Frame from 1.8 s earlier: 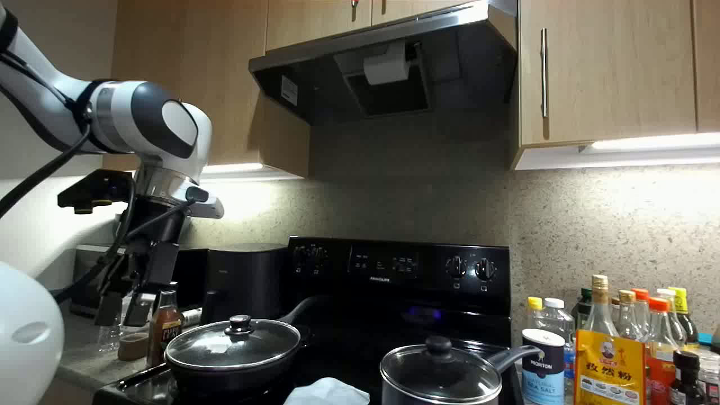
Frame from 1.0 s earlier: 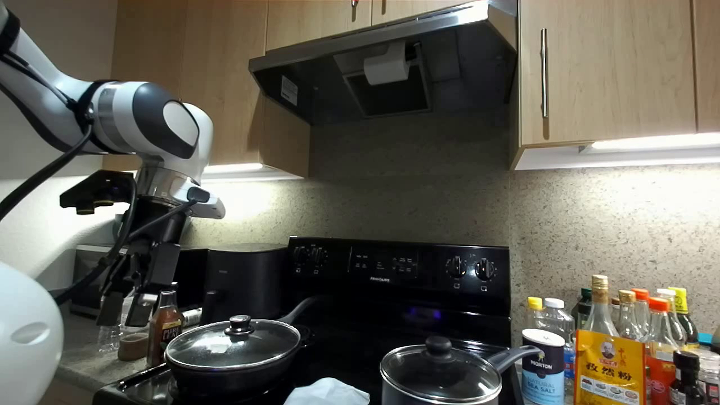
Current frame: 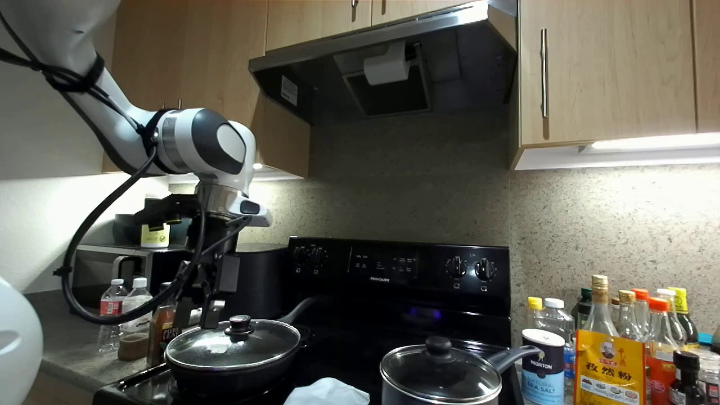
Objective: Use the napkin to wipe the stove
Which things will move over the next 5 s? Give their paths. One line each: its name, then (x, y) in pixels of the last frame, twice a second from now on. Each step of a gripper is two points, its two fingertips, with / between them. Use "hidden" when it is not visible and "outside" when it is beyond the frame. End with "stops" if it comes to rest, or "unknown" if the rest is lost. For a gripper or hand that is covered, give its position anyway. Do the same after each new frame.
gripper: (209, 329)/(183, 327) (243, 356)/(215, 349) (253, 367)/(226, 358) (278, 367)/(250, 357) (303, 370)/(276, 360) (305, 371)/(278, 360) (323, 375)/(296, 364) (326, 385)/(299, 374) (330, 401)/(304, 389) outside/(310, 400) outside/(313, 402)

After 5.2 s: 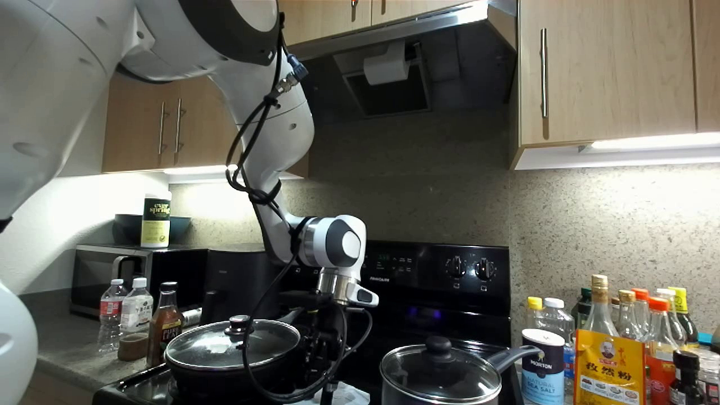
gripper: outside/(310, 398) outside/(308, 398) outside/(314, 403) outside outside (333, 395)/(333, 395) outside outside outside (340, 375)/(340, 375) (333, 404)/(333, 404)

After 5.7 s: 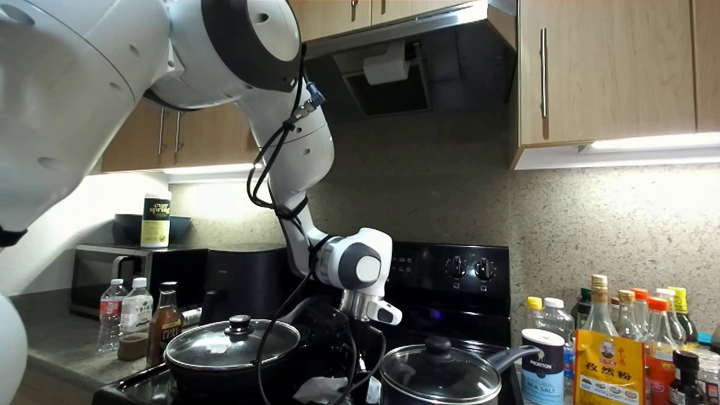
white napkin: (336, 392) (330, 364) (312, 357) (327, 368) (340, 375) (353, 381) (342, 388) (318, 396) (303, 397) (291, 394) (287, 395)
gripper: outside (329, 360)/(329, 360) (305, 353)/(305, 353) (333, 381)/(333, 381) (375, 390)/(375, 390) (387, 401)/(387, 401) (330, 388)/(330, 388) (305, 404)/(305, 404) outside outside (264, 399)/(264, 399)

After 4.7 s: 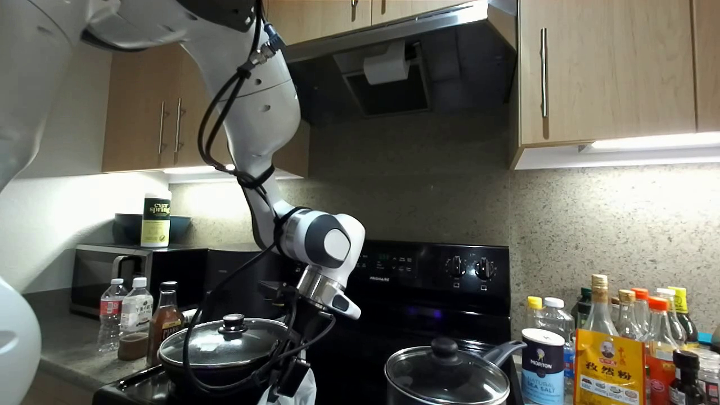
white napkin: (287, 394) (288, 395) (299, 395) (328, 393) (354, 389) (353, 394) (339, 400) (320, 402) (285, 399) (251, 396) (241, 398)
gripper: outside (265, 400)/(265, 400) outside outside (381, 396)/(381, 396) (390, 401)/(390, 401) outside outside (276, 403)/(276, 403) (238, 394)/(238, 394) (231, 403)/(231, 403)

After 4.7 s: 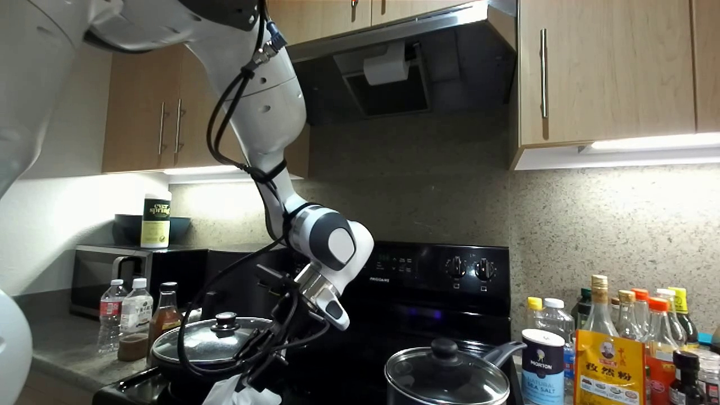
white napkin: (241, 396) (242, 399) (243, 400) (251, 400) (263, 401) (297, 401) (281, 404) hidden hidden hidden (240, 401)
gripper: (230, 395)/(230, 395) (233, 403)/(233, 403) (230, 396)/(230, 396) outside outside outside outside outside outside outside outside

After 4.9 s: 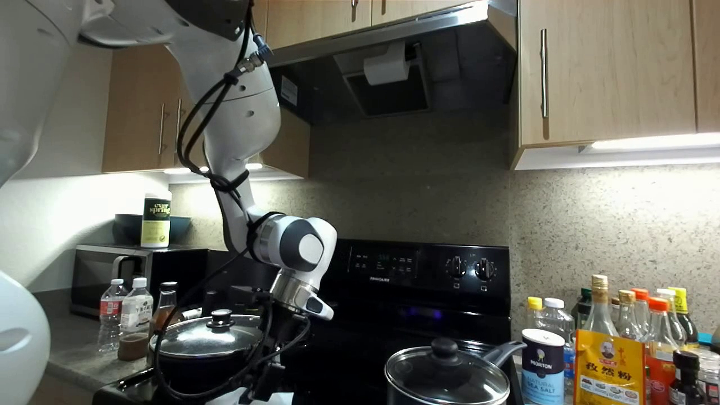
white napkin: (251, 402) (218, 399) (219, 402) (236, 396) (265, 389) (294, 382) (321, 381) (315, 396) hidden hidden (364, 400)
gripper: outside (204, 393)/(204, 393) outside outside (267, 401)/(267, 401) (313, 390)/(313, 390) (343, 394)/(343, 394) outside outside outside outside

